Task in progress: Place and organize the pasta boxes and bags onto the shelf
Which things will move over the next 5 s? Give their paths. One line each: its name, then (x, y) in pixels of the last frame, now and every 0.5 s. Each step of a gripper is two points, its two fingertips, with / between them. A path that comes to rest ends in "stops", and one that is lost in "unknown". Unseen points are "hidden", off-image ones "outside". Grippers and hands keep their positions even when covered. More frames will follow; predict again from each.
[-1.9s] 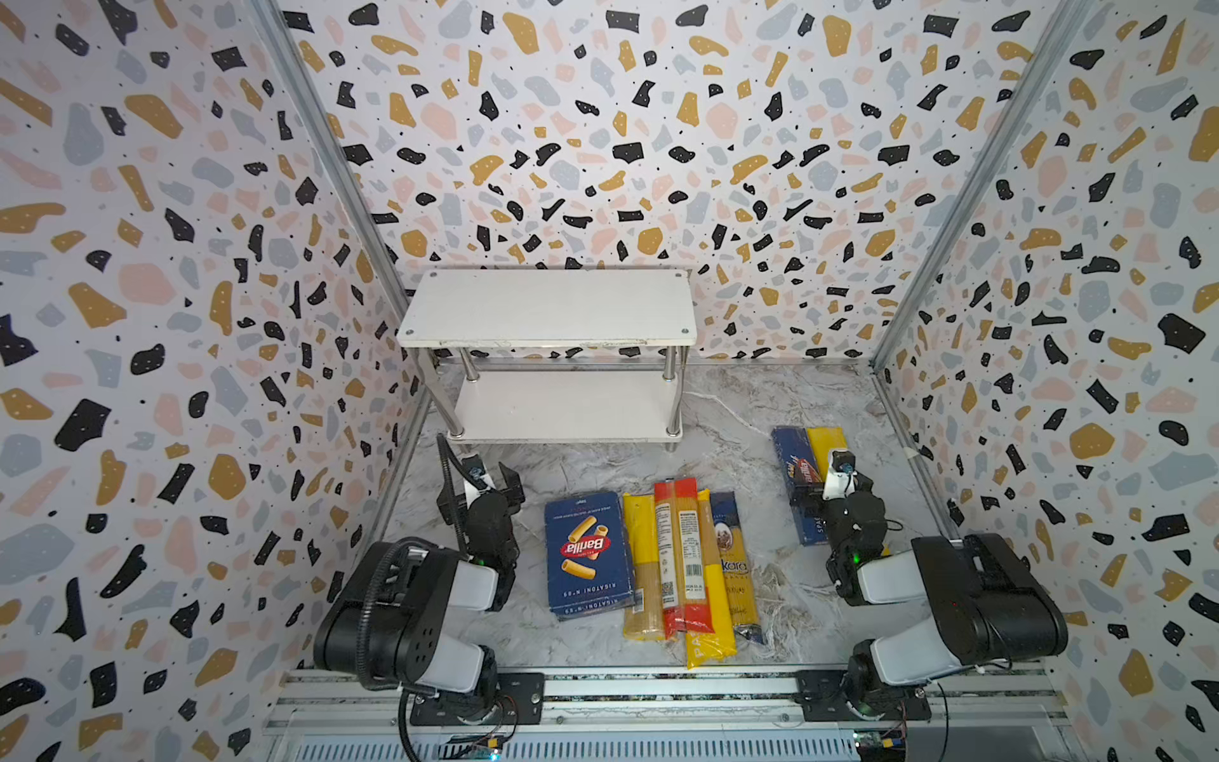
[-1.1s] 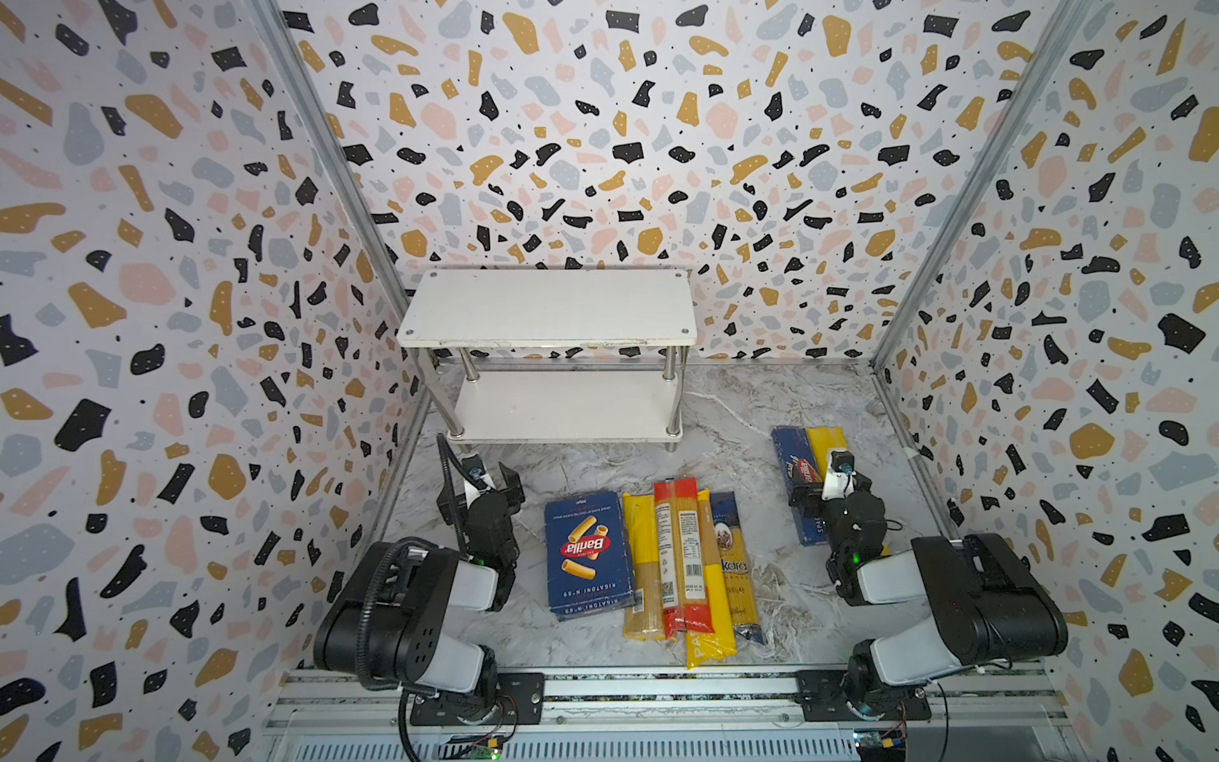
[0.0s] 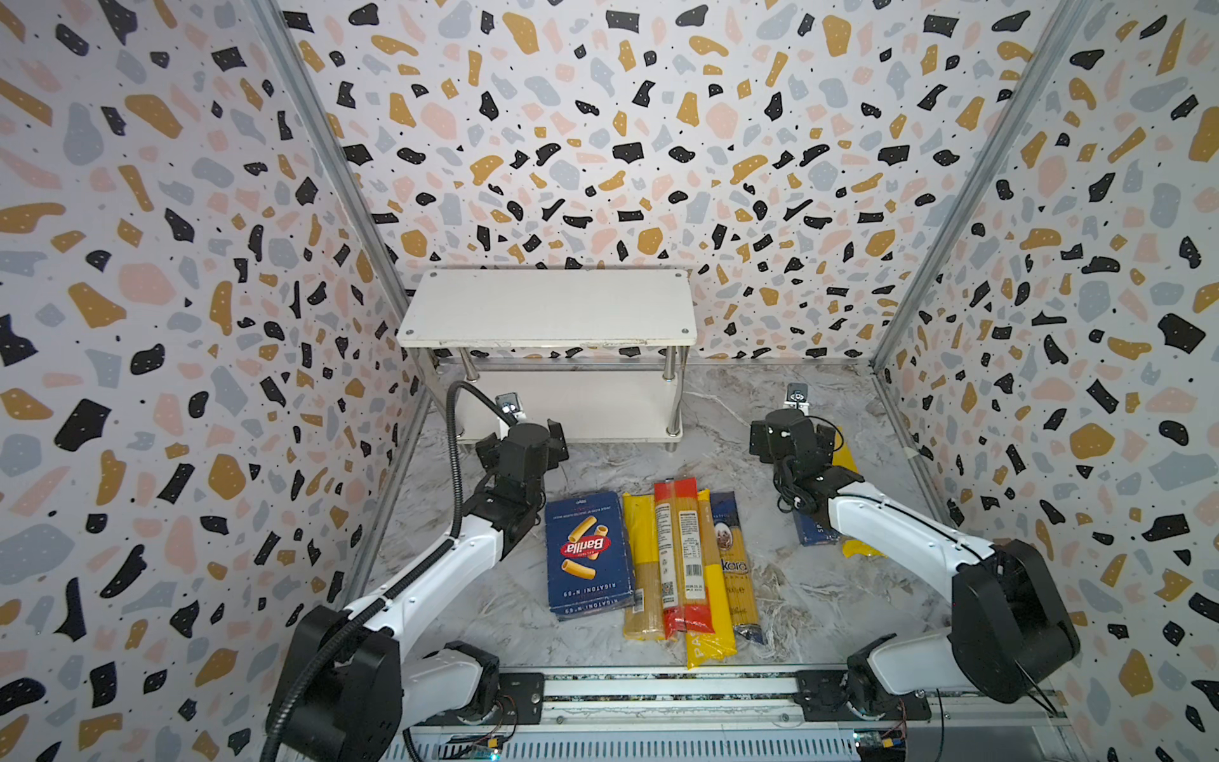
robot's left gripper: (496, 434)/(546, 422) (510, 476)/(556, 460) (507, 502)/(553, 483) (494, 511)/(540, 488) (507, 530)/(541, 513) (527, 547)/(546, 536) (536, 547)/(551, 537) (542, 547)/(553, 540) (551, 540)/(553, 539) (555, 540)/(556, 539) (562, 539)/(562, 539)
robot's right gripper: (766, 423)/(817, 428) (680, 480)/(724, 468) (645, 513)/(684, 496) (633, 517)/(669, 500) (618, 529)/(651, 516) (612, 552)/(646, 544) (599, 547)/(632, 540) (590, 551)/(622, 549) (583, 553)/(617, 552) (593, 548)/(622, 550) (596, 549)/(627, 551)

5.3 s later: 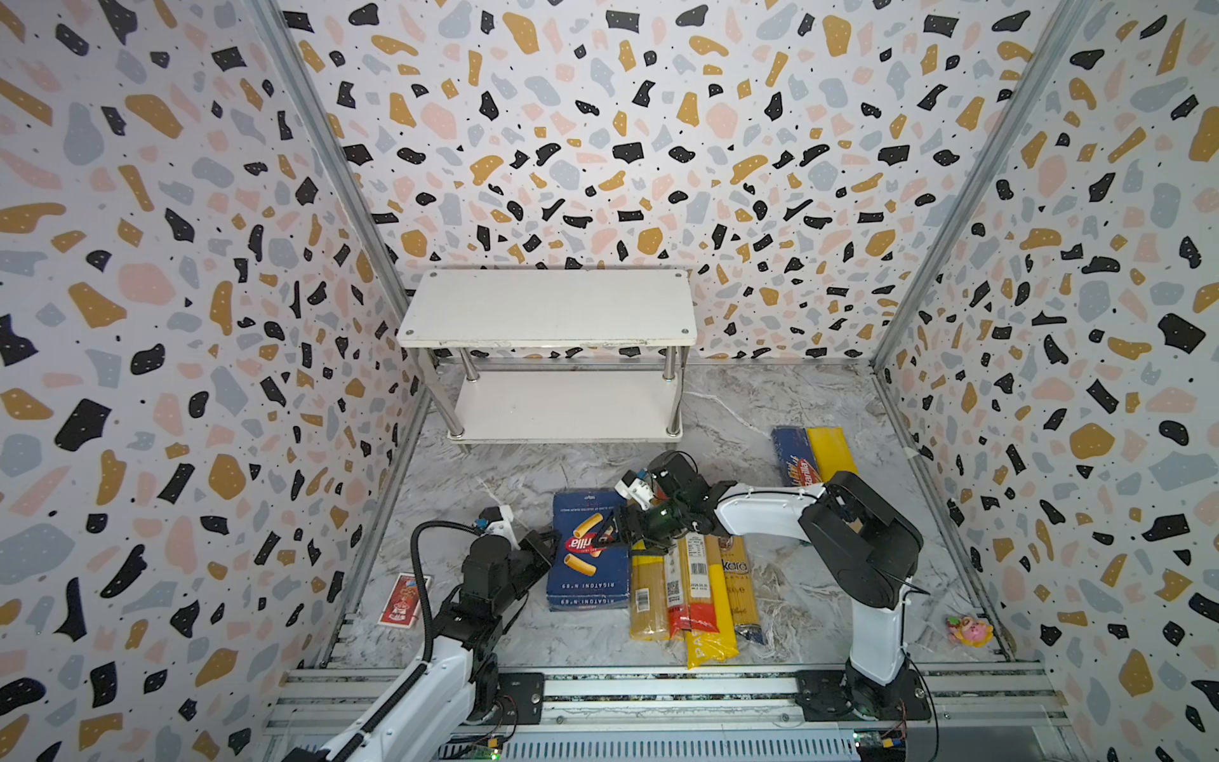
blue Barilla rigatoni box: (589, 549) (590, 547) (592, 550) (595, 552) (600, 551) (591, 550) (588, 546) (592, 547) (606, 556) (619, 566) (626, 539)
robot's left gripper: (561, 535)/(561, 535) (562, 529)/(562, 529) (562, 539)/(580, 522) (567, 551)/(575, 544) (574, 539)/(578, 536) (564, 540)/(568, 536) (560, 534)/(564, 531) (556, 534)/(581, 519) (541, 530)/(577, 513) (526, 535)/(566, 516) (522, 538)/(562, 518)
robot's right gripper: (590, 547)/(619, 555) (596, 546)/(613, 552) (612, 549)/(622, 554) (617, 549)/(628, 552) (614, 554)/(633, 559) (599, 549)/(618, 556) (587, 542)/(608, 548) (592, 544)/(605, 548) (607, 553)/(618, 554) (632, 552)/(642, 553) (643, 532)/(650, 534)

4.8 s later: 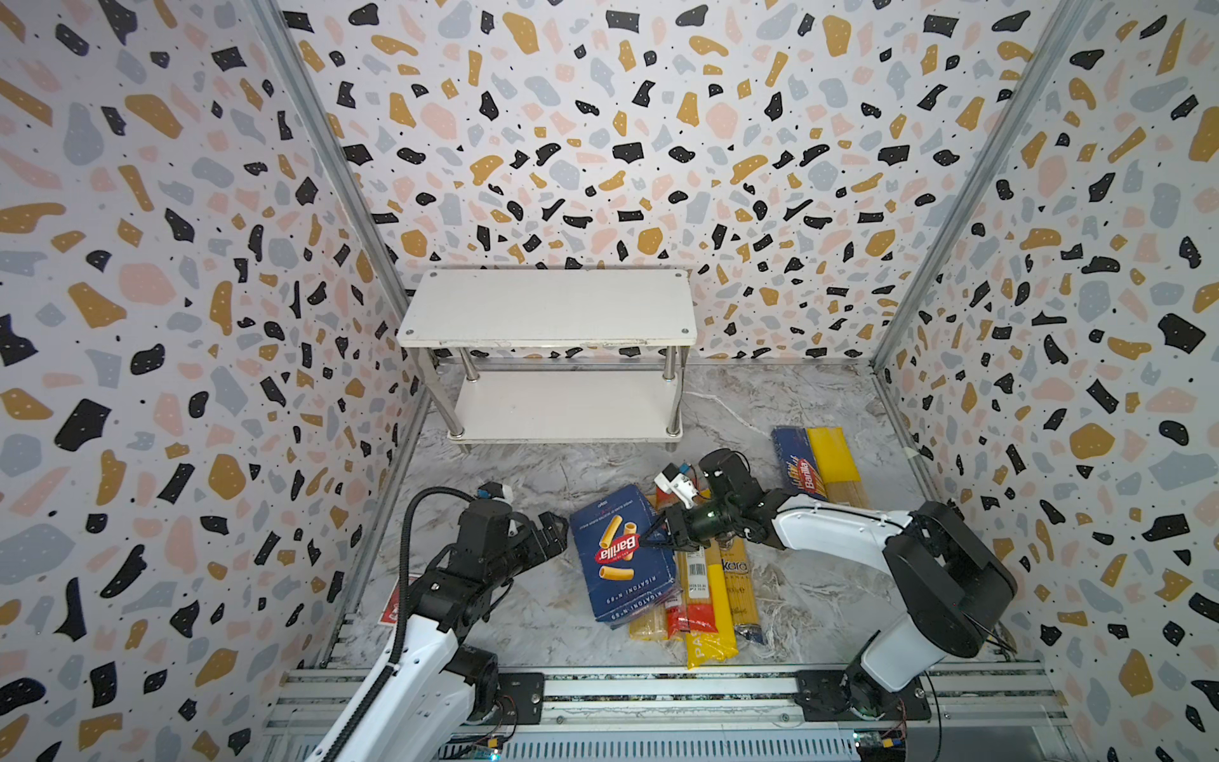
blue Barilla rigatoni box: (625, 554) (629, 502) (635, 437) (643, 372) (651, 328) (660, 284) (664, 275) (651, 286) stops
robot's left gripper: (526, 541)/(566, 521) (521, 532)/(562, 511) (524, 532)/(564, 512) (526, 530)/(566, 510) (529, 524)/(569, 505) (535, 520)/(573, 502) (537, 516)/(575, 498) (539, 519)/(577, 502) (541, 517)/(578, 499) (542, 522)/(579, 504) (564, 540)/(601, 527)
robot's right gripper: (638, 542)/(647, 545) (648, 496)/(654, 498) (655, 454)/(660, 456) (669, 368)/(672, 372) (682, 291)/(684, 298) (686, 274)/(687, 281) (686, 270)/(686, 279) (676, 278)/(679, 293) (699, 276)/(703, 291) (735, 314)/(745, 329) (723, 422)/(743, 430)

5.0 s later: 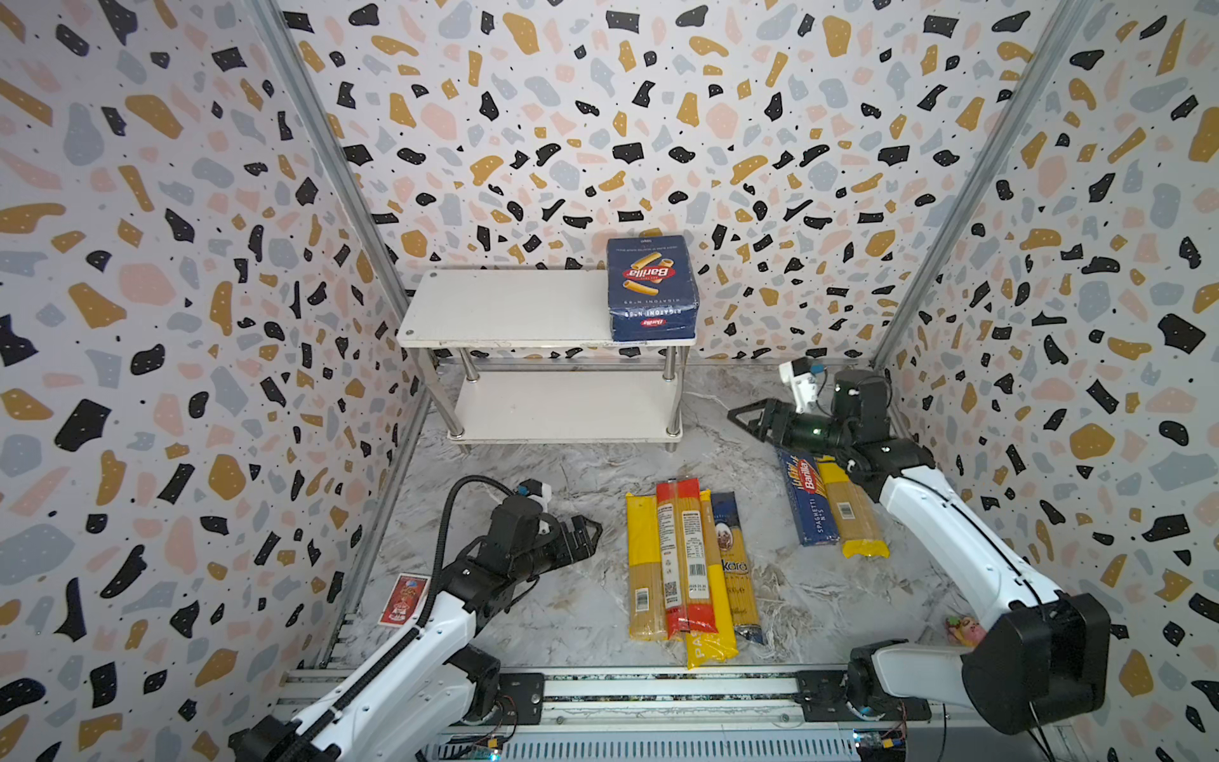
yellow Pastatime spaghetti bag: (705, 577) (705, 577) (705, 577) (695, 577) (680, 577) (680, 577) (680, 577) (680, 577) (680, 577) (685, 577) (699, 578)
robot's left gripper: (562, 539)/(599, 525) (577, 561)/(615, 552) (588, 564)/(628, 557) (592, 554)/(632, 547) (604, 550)/(640, 544) (620, 550)/(655, 546) (633, 560)/(667, 559) (621, 554)/(656, 554) (607, 564)/(642, 563) (629, 559)/(651, 557) (647, 563)/(649, 563)
robot's right gripper: (730, 412)/(748, 422) (704, 536)/(728, 537) (701, 567)/(720, 567) (680, 575)/(700, 574) (662, 577)/(682, 575) (700, 538)/(722, 537) (703, 556)/(724, 555) stops

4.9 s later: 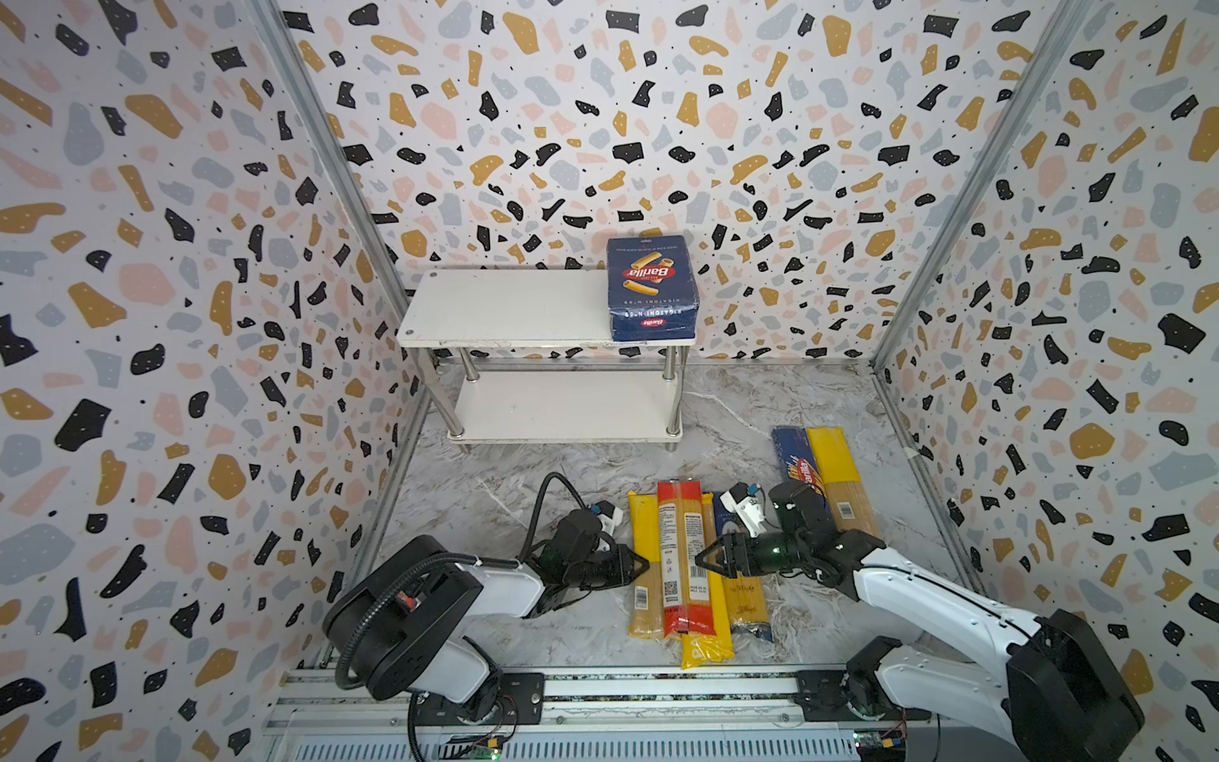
yellow and clear spaghetti bag: (646, 566) (638, 573) (642, 554) (642, 534) (630, 495) (610, 452) (589, 428) (574, 404) (561, 355) (561, 315) (564, 277)
robot's left gripper: (644, 565)/(649, 564) (637, 569)/(638, 569) (638, 550)/(639, 550) (639, 532)/(640, 531) (627, 500)/(628, 499) (607, 458)/(607, 458) (584, 429)/(585, 429) (572, 411)/(573, 410) (560, 357)/(561, 357) (558, 307)/(558, 307) (561, 273)/(561, 273)
robot's right gripper: (696, 560)/(716, 560) (693, 563)/(712, 561) (673, 568)/(691, 565) (676, 560)/(692, 558) (682, 555)/(696, 552) (683, 552)/(697, 548) (689, 548)/(703, 544) (692, 546)/(705, 543) (700, 535)/(712, 533) (702, 520)/(715, 520) (712, 512)/(724, 514)

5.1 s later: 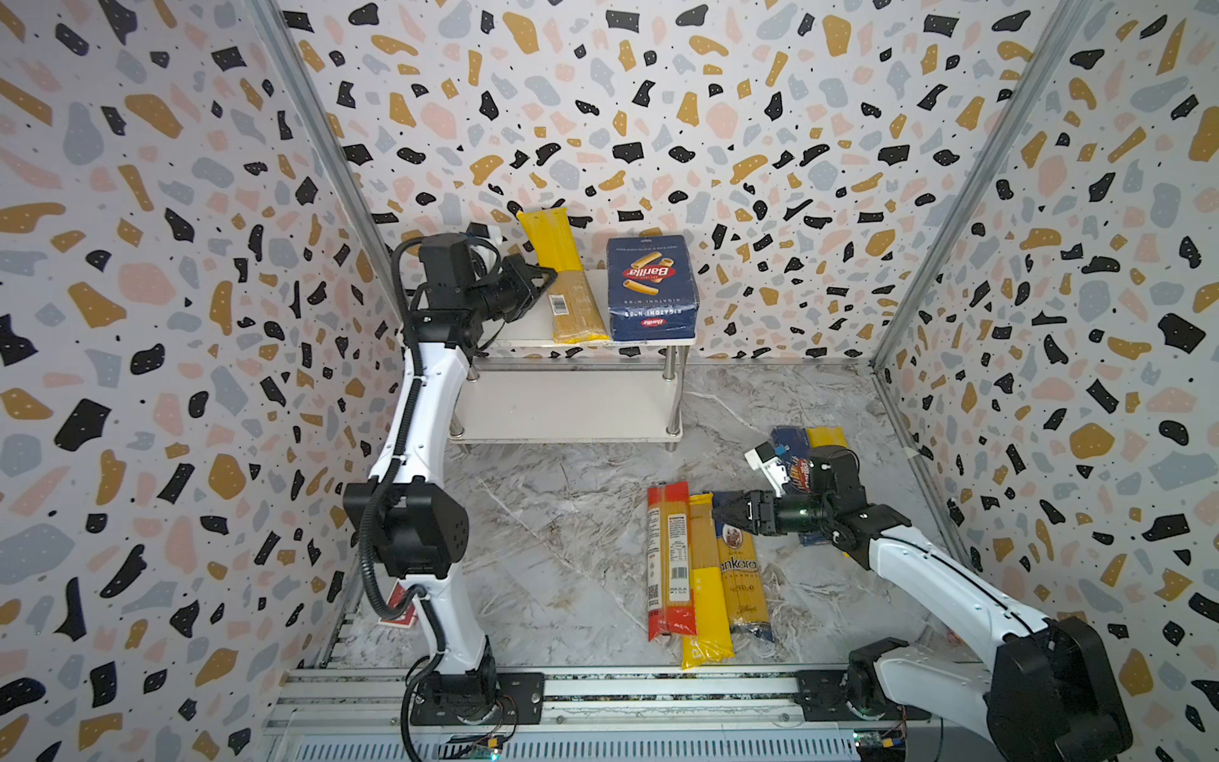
yellow and clear spaghetti bag: (566, 278) (571, 288) (579, 299) stops
red spaghetti bag: (670, 558) (670, 558) (670, 558) (670, 558) (670, 558) (670, 558) (669, 558) (658, 559) (645, 557) stops
robot's left gripper: (561, 274)/(562, 274) (567, 285)/(567, 285) (566, 290)/(572, 282) (553, 294)/(570, 281) (535, 413)/(560, 397) (564, 521)/(591, 508) (565, 528)/(602, 516) (563, 549)/(600, 537) (573, 556)/(608, 544) (603, 559)/(637, 552) (625, 558)/(656, 554)
robot's right gripper: (713, 514)/(725, 516) (714, 515)/(726, 518) (715, 514)/(727, 517) (717, 516)/(729, 519) (717, 528)/(732, 527) (691, 571)/(713, 566) (670, 579)/(695, 575) (641, 572)/(659, 569) (640, 567)/(662, 564) (658, 549)/(679, 548) (658, 527)/(676, 531)

